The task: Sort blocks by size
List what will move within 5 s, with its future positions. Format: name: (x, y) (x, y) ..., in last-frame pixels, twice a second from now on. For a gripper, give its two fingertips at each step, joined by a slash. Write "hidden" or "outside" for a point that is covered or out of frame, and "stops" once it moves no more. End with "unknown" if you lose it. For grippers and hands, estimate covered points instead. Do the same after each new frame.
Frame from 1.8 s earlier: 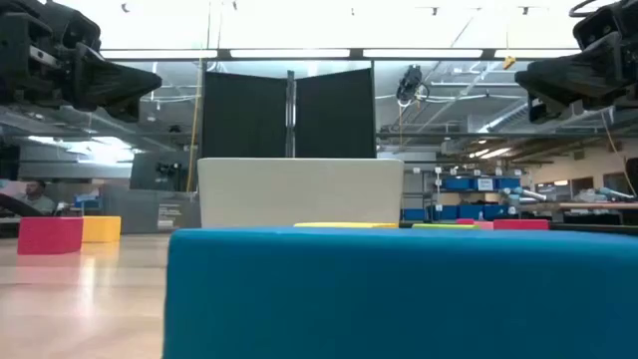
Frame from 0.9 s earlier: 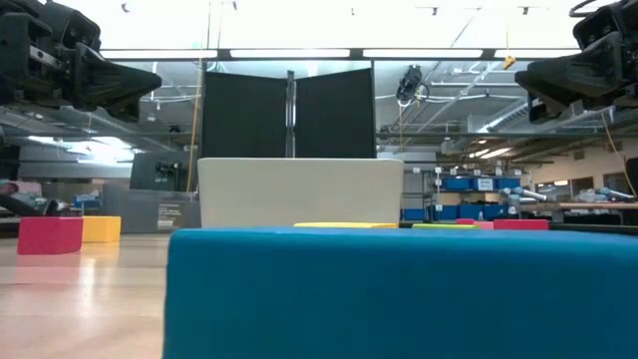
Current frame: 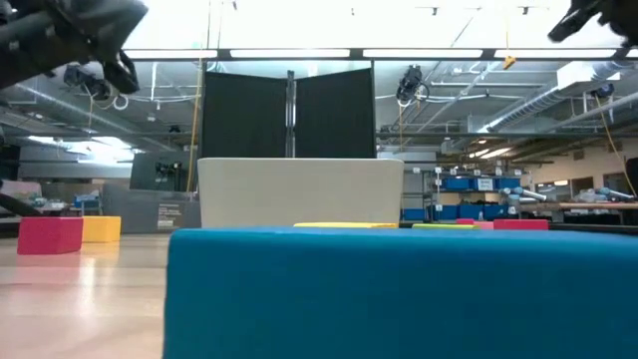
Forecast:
red rectangular block: (520, 237) (520, 237) (520, 237) (520, 237) (520, 237) (520, 237) (520, 237) (523, 237) (526, 237) (443, 167) (343, 89)
robot's left gripper: (145, 4)/outside (169, 36)/(167, 31) (208, 41)/(207, 34) (213, 36)/(213, 28) (215, 47)/(215, 40) (216, 48)/(217, 42) (219, 54)/(220, 48) (219, 54)/(220, 48) (219, 55)/(220, 49) (216, 74)/(218, 68) (220, 92)/(222, 87)
robot's right gripper: outside (504, 22)/(500, 35) (485, 52)/(484, 61) (450, 106)/(451, 110) (467, 148)/(463, 150) (488, 175)/(473, 177) (522, 213)/(497, 212) (532, 252)/(506, 243) (524, 251)/(516, 248) (430, 143)/(428, 144) (322, 110)/(323, 112)

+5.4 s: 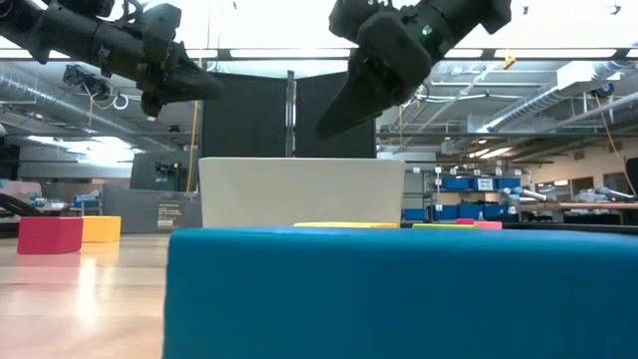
yellow-orange cube: (100, 229) (100, 229) (100, 229) (100, 229) (100, 229) (98, 229) (121, 203) (166, 162) (177, 162) hidden hidden
robot's left gripper: (220, 94)/(223, 89) (212, 111)/(215, 107) (179, 145)/(182, 142) (136, 202)/(129, 204) (117, 217)/(99, 221) (98, 241)/(80, 248) (96, 233)/(86, 238) (176, 157)/(181, 160) (164, 180)/(175, 182) (182, 150)/(207, 148) (192, 111)/(208, 98)
robot's right gripper: (319, 129)/(321, 132) (387, 56)/(393, 64) (426, 83)/(433, 97) (426, 87)/(433, 99) (426, 87)/(433, 99) (427, 87)/(433, 99) (427, 87)/(433, 99) (426, 85)/(431, 96) (426, 83)/(431, 95) (426, 84)/(431, 95) (420, 92)/(427, 101)

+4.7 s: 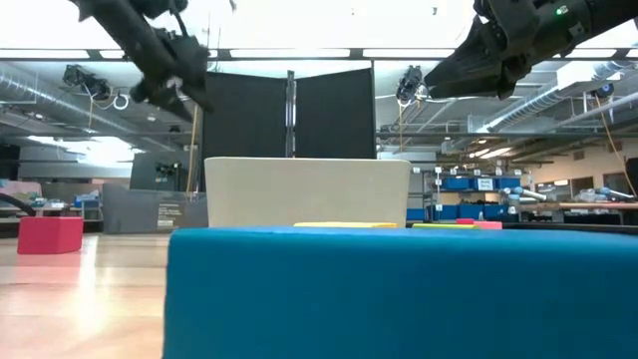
robot's right gripper: (425, 84)/(431, 95) (419, 95)/(426, 103) (419, 94)/(427, 103) (424, 104)/(432, 112) (428, 110)/(436, 117) (428, 110)/(436, 117) (450, 138)/(451, 149) (443, 171)/(445, 184) (440, 190)/(445, 197) (448, 224)/(454, 228) (455, 250)/(460, 249)

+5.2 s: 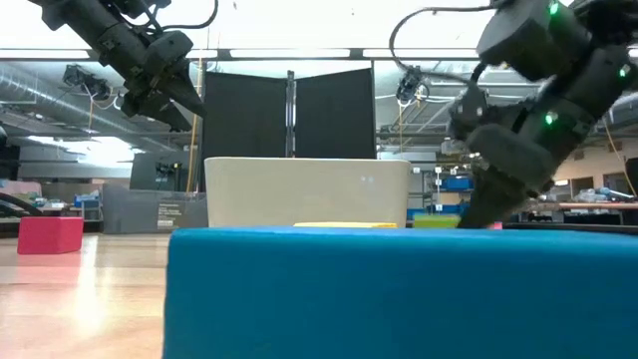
lime green cylinder: (446, 229) (378, 82) hidden hidden hidden hidden hidden hidden hidden hidden hidden
red cube: (50, 235) (50, 235) (50, 235) (50, 235) (50, 235) (50, 235) (157, 168) (185, 155) (180, 190) hidden hidden
robot's left gripper: (190, 128)/(204, 114) (193, 125)/(208, 111) (197, 126)/(208, 104) (96, 150)/(66, 116) (79, 219)/(29, 216) (62, 261)/(28, 270) (162, 177)/(161, 180) (182, 164)/(192, 166) (175, 187)/(196, 188) (229, 149)/(245, 134) (244, 134)/(256, 115)
robot's right gripper: (455, 233)/(458, 233) (376, 93)/(378, 97) (347, 105)/(359, 122) (345, 73)/(356, 89) (345, 66)/(355, 82) (346, 65)/(355, 81) (346, 64)/(355, 80) (347, 66)/(356, 81) (354, 87)/(367, 99) (411, 155)/(428, 160) (472, 206)/(462, 202)

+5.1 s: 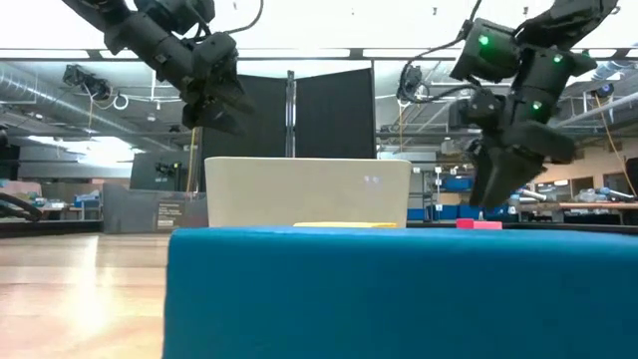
long red block: hidden hidden hidden (365, 136) (327, 157) hidden hidden hidden hidden hidden hidden
small red cylinder: hidden hidden hidden hidden hidden hidden hidden hidden hidden (2, 230) (40, 192)
robot's left gripper: (246, 133)/(257, 114) (250, 127)/(261, 105) (250, 126)/(261, 104) (248, 125)/(260, 103) (193, 155)/(199, 147) (97, 168)/(49, 168) (49, 206)/outside (18, 223)/outside outside outside (15, 200)/outside
robot's right gripper: (486, 212)/(473, 208) (503, 253)/(486, 244) (456, 212)/(450, 210) (350, 106)/(349, 114) (325, 81)/(326, 104) (333, 49)/(331, 73) (334, 47)/(332, 71) stops

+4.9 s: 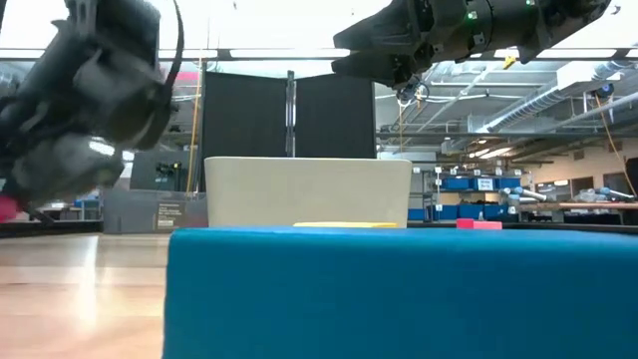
small red cylinder: (3, 208) (132, 156) (189, 171) hidden hidden hidden hidden hidden hidden hidden hidden
robot's left gripper: outside (145, 158)/(143, 161) (179, 182)/(186, 185) (174, 184)/(186, 190) (199, 142)/(214, 139) (206, 125)/(217, 111) (202, 127)/(212, 111) (205, 123)/(215, 107) stops
robot's right gripper: (335, 43)/(333, 66) (334, 38)/(332, 61) (334, 46)/(334, 67) (332, 105)/(342, 115) (330, 142)/(334, 146) (316, 186)/(319, 185) (315, 198)/(318, 196) (319, 201)/(321, 201) (320, 217)/(322, 215) (318, 216)/(318, 215) (312, 166)/(311, 165)

